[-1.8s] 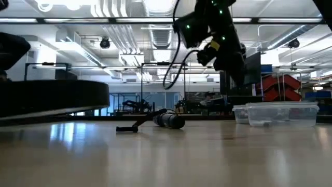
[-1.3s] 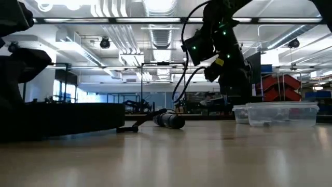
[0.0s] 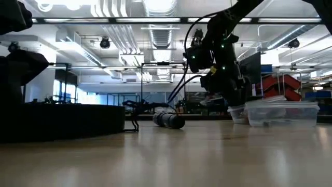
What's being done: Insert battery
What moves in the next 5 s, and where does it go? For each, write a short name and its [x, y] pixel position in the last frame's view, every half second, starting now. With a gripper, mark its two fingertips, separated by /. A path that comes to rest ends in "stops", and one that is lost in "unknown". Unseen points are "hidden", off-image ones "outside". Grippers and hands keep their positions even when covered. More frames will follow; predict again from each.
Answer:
black wall clock: [44, 123] [45, 122] [46, 121] [44, 106] [43, 117] [43, 124] stops
small battery: hidden [241, 120] [239, 113] [208, 87] [137, 67] [86, 80] [69, 96] hidden hidden hidden hidden
left gripper: [13, 129]/[5, 117] [18, 128]/[9, 116] [16, 126]/[8, 115] [9, 104]/[2, 94] [6, 118]/[7, 108] [4, 128]/[9, 117] [1, 128]/[8, 118] stops
right gripper: [240, 116]/[244, 114] [239, 121]/[243, 119] [237, 113]/[241, 111] [203, 88]/[208, 86] [130, 64]/[135, 63] [74, 74]/[82, 75] [54, 90]/[63, 92] [51, 99]/[59, 100] [49, 106]/[56, 106] [43, 95]/[49, 96] [37, 84]/[41, 86]

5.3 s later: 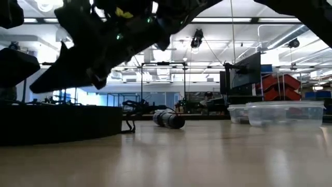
black wall clock: [41, 125] [43, 125] [46, 125] [45, 117] [44, 109] [49, 92] [52, 81] [51, 75] [49, 63] [48, 50] [52, 52]
left gripper: [0, 129]/[8, 118] [2, 129]/[9, 118] [4, 129]/[11, 118] [6, 120]/[11, 109] [7, 111]/[10, 100] [29, 74]/[24, 63] [34, 47]/[29, 39] [29, 34]/[24, 28] [27, 21]/[22, 20] [25, 8]/[21, 12] [16, 8]/[14, 12]
right gripper: [31, 89]/[34, 91] [37, 106]/[41, 108] [49, 108]/[52, 109] [54, 73]/[59, 76] [59, 38]/[67, 42] [66, 46]/[69, 38] [55, 80]/[66, 55] [55, 74]/[59, 52] [54, 54]/[60, 38] [53, 32]/[63, 21] [58, 28]/[72, 23]

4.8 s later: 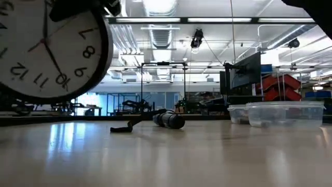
black wall clock: [47, 42] [59, 67] [53, 81] [43, 93] [35, 105] [37, 112] [34, 108] [31, 108] [29, 115] [27, 121] [27, 121]
left gripper: [23, 0]/[21, 8] [6, 19]/[3, 19] [22, 26]/[19, 23] [46, 29]/[43, 27] [65, 32]/[62, 30] [66, 33]/[63, 31] [65, 34]/[63, 32] [64, 37]/[62, 35] [62, 40]/[59, 37] [62, 42]/[60, 39] [72, 42]/[69, 39]
right gripper: [52, 18]/[65, 10] [65, 42]/[83, 42] [65, 59]/[82, 66] [60, 74]/[75, 88] [56, 89]/[72, 109] [53, 98]/[78, 121] [52, 93]/[77, 117] [53, 90]/[79, 117] [65, 90]/[90, 114] [88, 91]/[112, 109] [151, 91]/[177, 97]

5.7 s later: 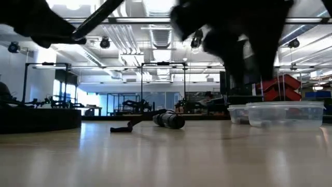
black remote control: hidden hidden hidden hidden hidden hidden hidden [298, 137] [304, 140] [309, 140] [300, 138]
left gripper: [86, 42]/[83, 39] [110, 48]/[108, 45] [135, 54]/[133, 51] [153, 59]/[153, 56] [150, 63]/[151, 59] [147, 67]/[149, 63] [145, 69]/[147, 65] [138, 74]/[141, 71] [135, 75]/[137, 72] [135, 75]/[137, 72] [147, 65]/[150, 62]
right gripper: [240, 90]/[267, 80] outside outside outside outside outside outside [258, 111]/[267, 108] [275, 139]/[312, 155] [278, 148]/[331, 161] [283, 148]/[309, 155]

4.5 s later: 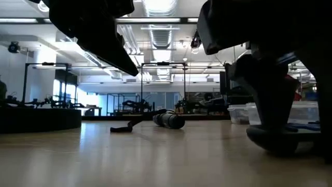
black remote control: [309, 140] [300, 138] [232, 28] hidden hidden hidden [162, 5] [151, 52] [175, 112] [184, 130] [183, 133]
remote battery cover: hidden hidden [261, 44] hidden hidden hidden hidden hidden [147, 123] [149, 124] [149, 127]
left gripper: [135, 75]/[137, 72] [147, 65]/[150, 62] [140, 38]/[131, 29] [144, 17]/[132, 13] [148, 0]/[133, 0] [150, 0]/[135, 0] [164, 18]/[152, 15] [146, 90]/[149, 84] [143, 137]/[153, 134] [143, 145]/[154, 143] [140, 145]/[153, 142]
right gripper: [278, 148]/[331, 161] [283, 148]/[309, 155] [215, 26]/[223, 32] outside outside outside outside outside [243, 33]/[247, 34] [226, 74]/[231, 76] [197, 102]/[203, 107]

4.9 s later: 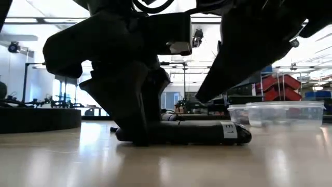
black remote control: [184, 132] [183, 133] [182, 133] [181, 133] [183, 133] [184, 133] [184, 133] [190, 113] [180, 130] [177, 136] [177, 136]
remote battery cover: [149, 127] [148, 127] [147, 127] [146, 128] [149, 127] [148, 127] [148, 127] [153, 107] [142, 124] [138, 129] [130, 129]
left gripper: [141, 145]/[153, 142] [137, 145]/[151, 142] [135, 146]/[149, 142] [130, 146]/[146, 142] [139, 146]/[150, 142] [140, 146]/[150, 142] [138, 146]/[150, 142] [142, 121]/[153, 119] [142, 125]/[153, 122] [169, 124]/[177, 122] [148, 124]/[158, 122]
right gripper: [197, 98]/[203, 102] [199, 121]/[205, 124] [199, 121]/[205, 125] [200, 121]/[205, 124] [198, 119]/[203, 123] [196, 113]/[202, 117] [193, 78]/[198, 82] [193, 88]/[199, 92] [192, 115]/[198, 120] [191, 121]/[197, 126] [191, 121]/[197, 126]

